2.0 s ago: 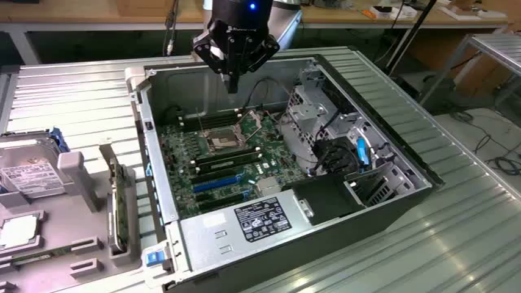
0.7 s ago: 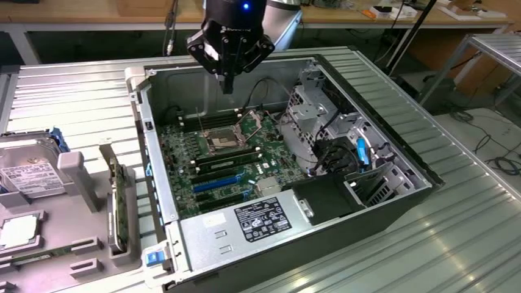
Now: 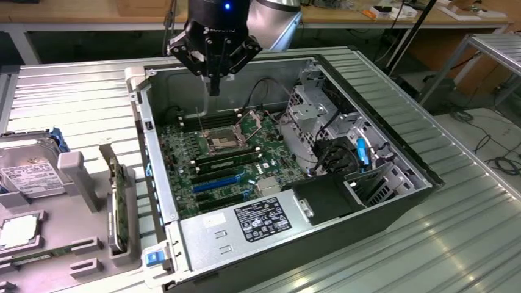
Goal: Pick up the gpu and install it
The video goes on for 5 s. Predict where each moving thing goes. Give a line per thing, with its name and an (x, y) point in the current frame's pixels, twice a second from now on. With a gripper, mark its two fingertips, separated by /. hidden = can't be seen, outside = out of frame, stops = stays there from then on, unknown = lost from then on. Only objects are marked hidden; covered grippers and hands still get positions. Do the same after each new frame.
gripper: (216, 90)/(216, 90) (213, 91)/(212, 91) (209, 91)/(209, 91) (207, 92)/(207, 92) (204, 92)/(204, 92) (202, 93)/(202, 93) (200, 93)/(200, 93) (199, 93)/(199, 93) (197, 94)/(197, 94) (195, 94)/(195, 94) (193, 94)/(193, 95)

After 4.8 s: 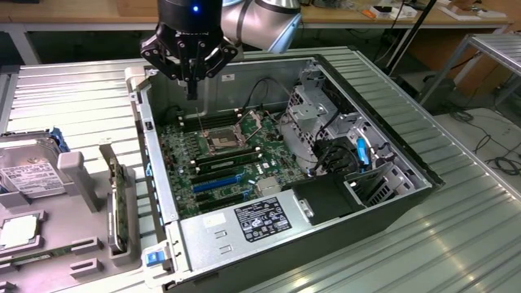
gripper: (194, 94)/(194, 94) (192, 95)/(191, 95) (185, 96)/(185, 96) (178, 97)/(178, 97) (175, 97)/(175, 97) (167, 98)/(166, 98) (151, 103)/(150, 103) (140, 106)/(139, 106) (131, 109)/(131, 109) (120, 114)/(119, 114) (112, 116)/(112, 116)

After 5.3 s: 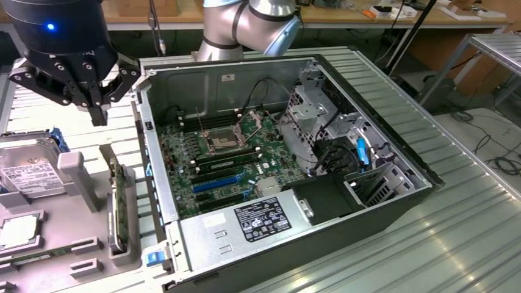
gripper: (105, 119)/(105, 119) (102, 120)/(101, 120) (102, 120)/(101, 120) (102, 120)/(101, 120) (108, 119)/(95, 120) (113, 118)/(90, 121) (118, 118)/(84, 121) (118, 120)/(84, 123) (118, 122)/(84, 126) (119, 132)/(86, 136) (119, 143)/(86, 147)

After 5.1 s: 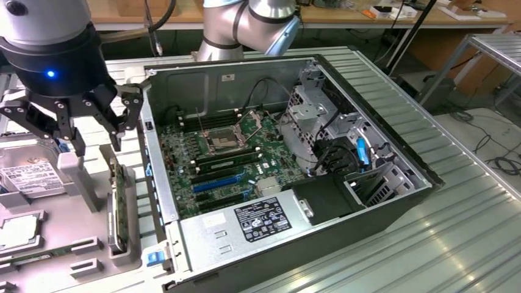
gripper: (119, 145)/(86, 149) (117, 153)/(85, 157) (117, 159)/(85, 164) (118, 167)/(86, 172) (119, 175)/(87, 180) (121, 186)/(90, 192) (123, 195)/(93, 200) (126, 200)/(96, 206) (127, 203)/(98, 209) (128, 205)/(99, 211) (129, 209)/(101, 215)

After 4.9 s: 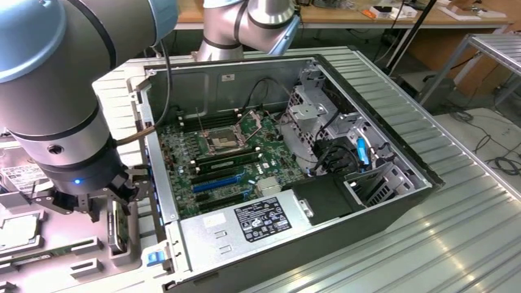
green graphics card: (119, 207) (119, 207) (119, 207) (119, 207) (119, 207) (119, 207) (119, 207) (119, 207) (116, 204) (112, 200) (108, 196)
gripper: (129, 208)/(100, 214) (129, 210)/(101, 216) (129, 210)/(101, 216) (126, 211)/(105, 215) (124, 211)/(108, 215) (122, 212)/(110, 214) (122, 212)/(110, 214) (122, 212)/(110, 214) (122, 211)/(109, 214) (119, 206)/(106, 209) (114, 198)/(101, 200)

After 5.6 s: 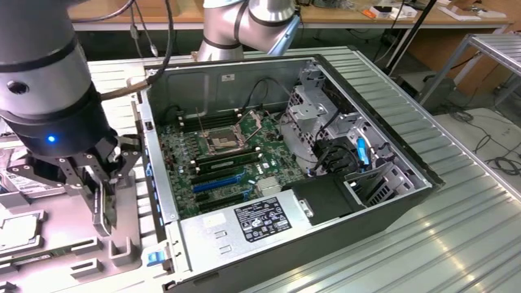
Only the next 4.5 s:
green graphics card: (103, 191) (98, 180) (92, 169) (86, 158) (85, 150) (90, 147) (123, 140) (148, 135) (164, 132) (177, 129)
gripper: (110, 191)/(96, 193) (102, 174)/(86, 176) (95, 160)/(78, 162) (89, 148)/(71, 150) (83, 137)/(64, 139) (89, 135)/(71, 137) (125, 130)/(108, 131) (158, 125)/(143, 126) (173, 122)/(158, 124) (186, 120)/(171, 122)

